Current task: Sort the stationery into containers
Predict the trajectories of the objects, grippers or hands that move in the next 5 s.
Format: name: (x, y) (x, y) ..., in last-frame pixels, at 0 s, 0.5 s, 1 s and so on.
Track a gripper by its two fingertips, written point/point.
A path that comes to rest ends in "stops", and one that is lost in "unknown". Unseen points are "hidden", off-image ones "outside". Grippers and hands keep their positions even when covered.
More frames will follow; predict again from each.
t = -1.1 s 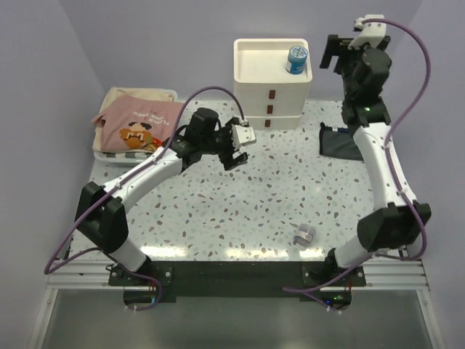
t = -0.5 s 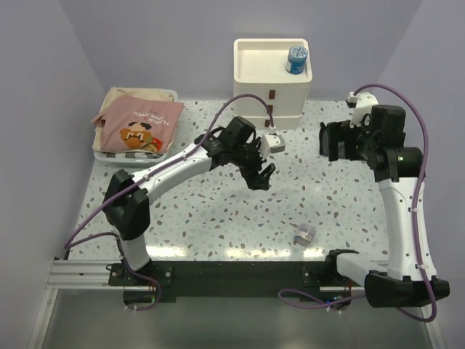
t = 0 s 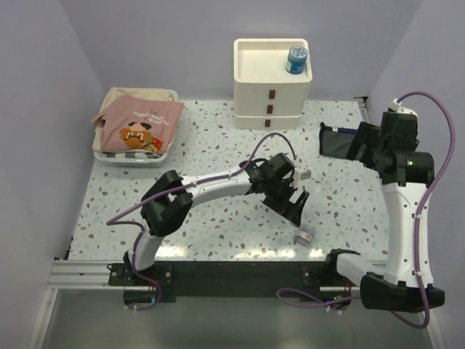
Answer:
small clear plastic jar: (304, 234) hidden (304, 234) (304, 234) hidden hidden (267, 68) (259, 53) (253, 48) (251, 56) (246, 65)
robot's left gripper: (283, 214)/(300, 225) (293, 231)/(312, 245) (297, 229)/(317, 241) (294, 230)/(309, 239) (302, 229)/(313, 238) (261, 133)/(270, 147) (266, 62)/(280, 75) (243, 41)/(259, 50) (250, 53)/(265, 61) (244, 53)/(259, 59) (236, 48)/(258, 57)
robot's right gripper: (354, 153)/(386, 164) (347, 161)/(376, 173) (341, 169)/(369, 180) (340, 169)/(368, 180) (344, 168)/(373, 180) (351, 159)/(382, 169) (336, 137)/(360, 145) (331, 127)/(354, 135) (331, 114)/(352, 123) (330, 115)/(351, 124) (329, 116)/(349, 126)

